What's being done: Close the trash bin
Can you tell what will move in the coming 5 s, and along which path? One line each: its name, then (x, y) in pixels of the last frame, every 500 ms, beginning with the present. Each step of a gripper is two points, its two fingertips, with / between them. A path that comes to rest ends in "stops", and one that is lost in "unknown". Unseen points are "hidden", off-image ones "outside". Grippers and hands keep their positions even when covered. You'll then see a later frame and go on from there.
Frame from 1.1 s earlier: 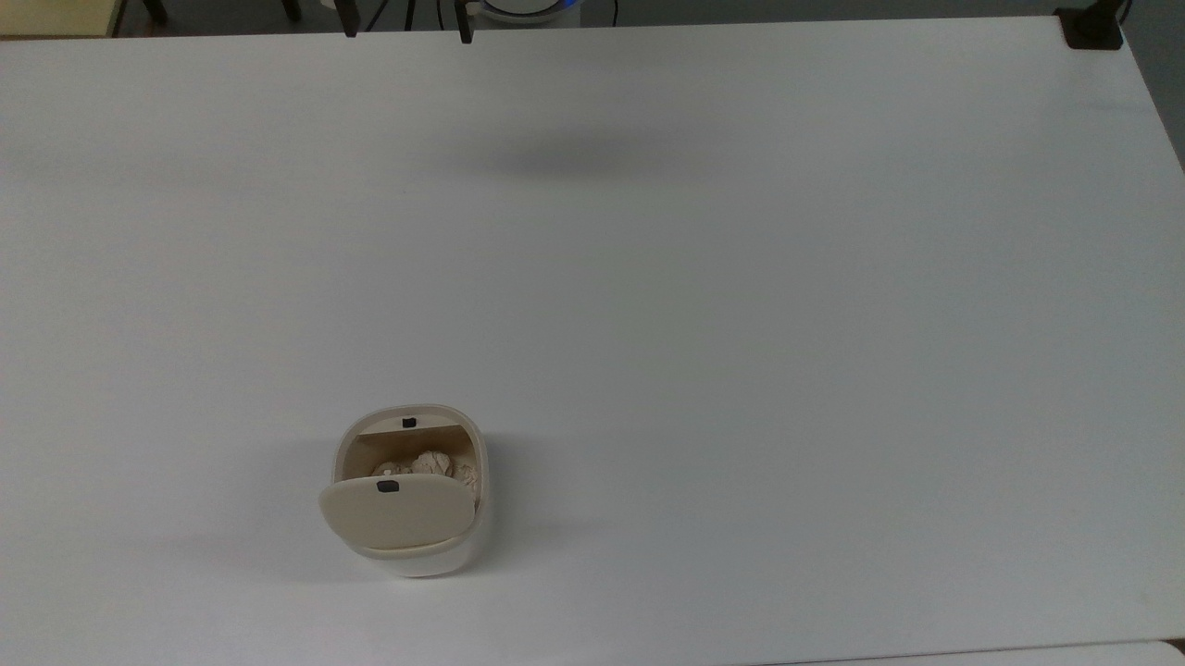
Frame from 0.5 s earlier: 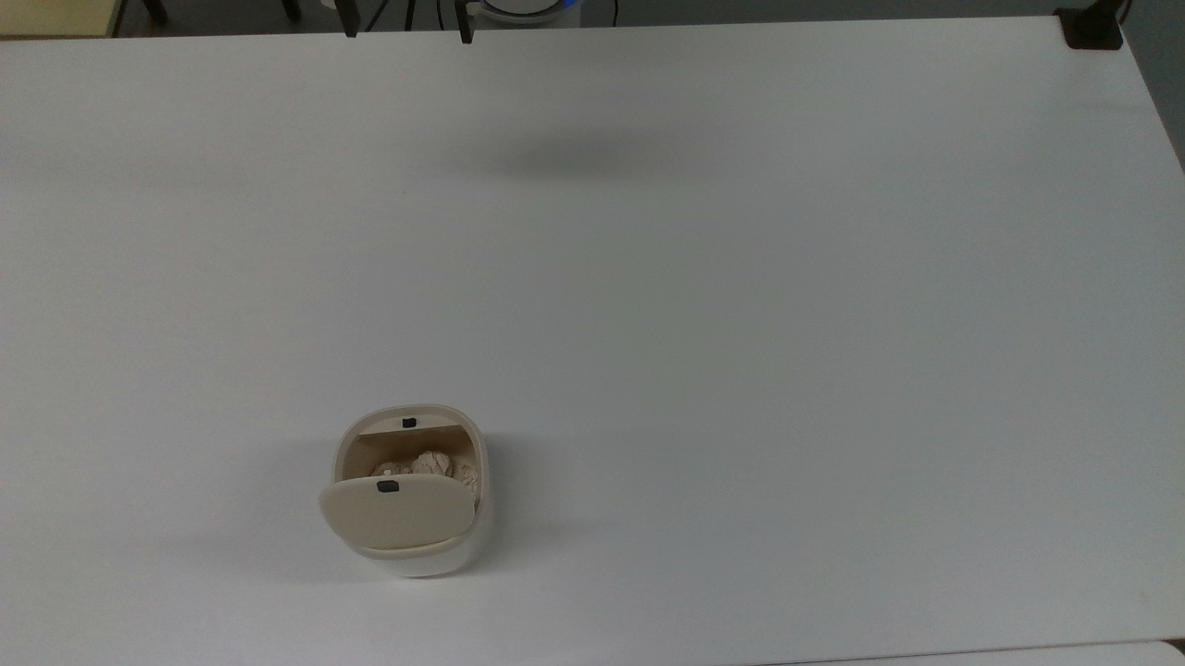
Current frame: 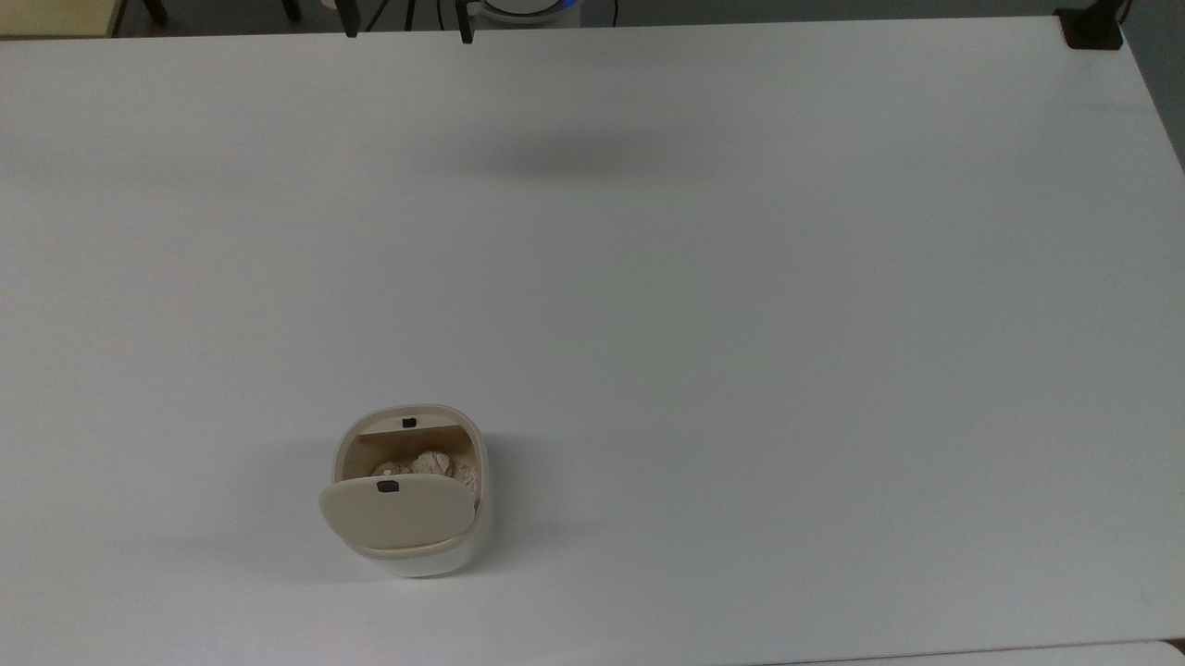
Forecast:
gripper: (360, 36)/(464, 41) (362, 36)/(465, 41) (350, 80)/(449, 98) (335, 207)/(394, 244) (375, 356)/(375, 357) (398, 447)/(398, 448) (416, 489)/(416, 490) (411, 503)/(411, 503) (399, 503)/(399, 503) (393, 484)/(394, 485) (392, 471)/(392, 472)

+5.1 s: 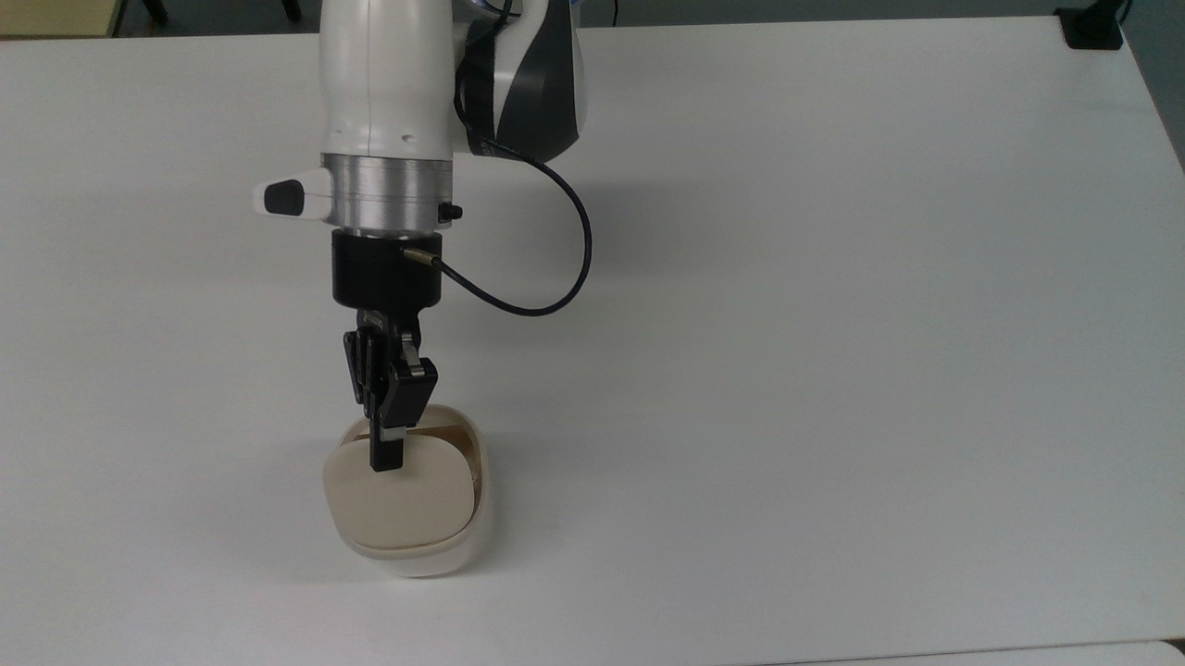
gripper: (388, 466)/(388, 467) (381, 435)/(381, 436) (392, 432)/(392, 432) (400, 432)/(401, 433) (401, 433)/(402, 433) (400, 422)/(400, 423) (437, 264)/(439, 265) (445, 109)/(489, 136) (429, 29)/(519, 58) (409, 36)/(508, 52) (386, 41)/(490, 50)

